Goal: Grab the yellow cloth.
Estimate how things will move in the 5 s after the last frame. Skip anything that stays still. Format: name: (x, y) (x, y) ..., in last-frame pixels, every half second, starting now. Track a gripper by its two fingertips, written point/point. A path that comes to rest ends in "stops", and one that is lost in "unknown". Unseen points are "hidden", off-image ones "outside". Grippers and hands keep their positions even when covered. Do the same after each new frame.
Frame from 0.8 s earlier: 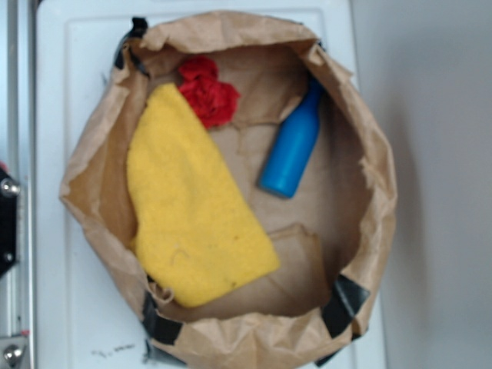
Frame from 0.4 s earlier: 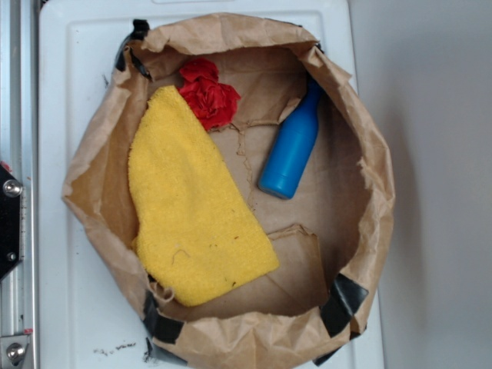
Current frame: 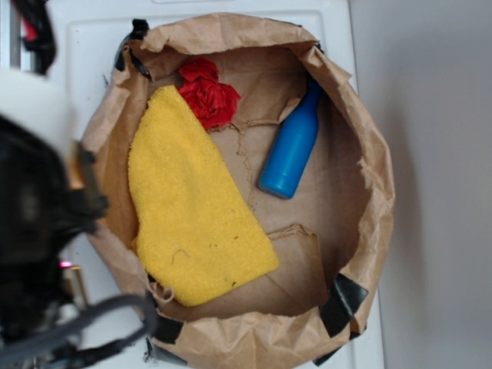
gripper: (83, 165)/(74, 278) (100, 178)/(108, 261) (4, 227)/(14, 300) (7, 224)/(18, 305) (105, 172)/(119, 279) (168, 143)/(182, 254) (181, 152)/(189, 248) (187, 168)/(188, 248) (183, 192)/(176, 250) (177, 204)/(174, 237) (172, 209)/(171, 228)

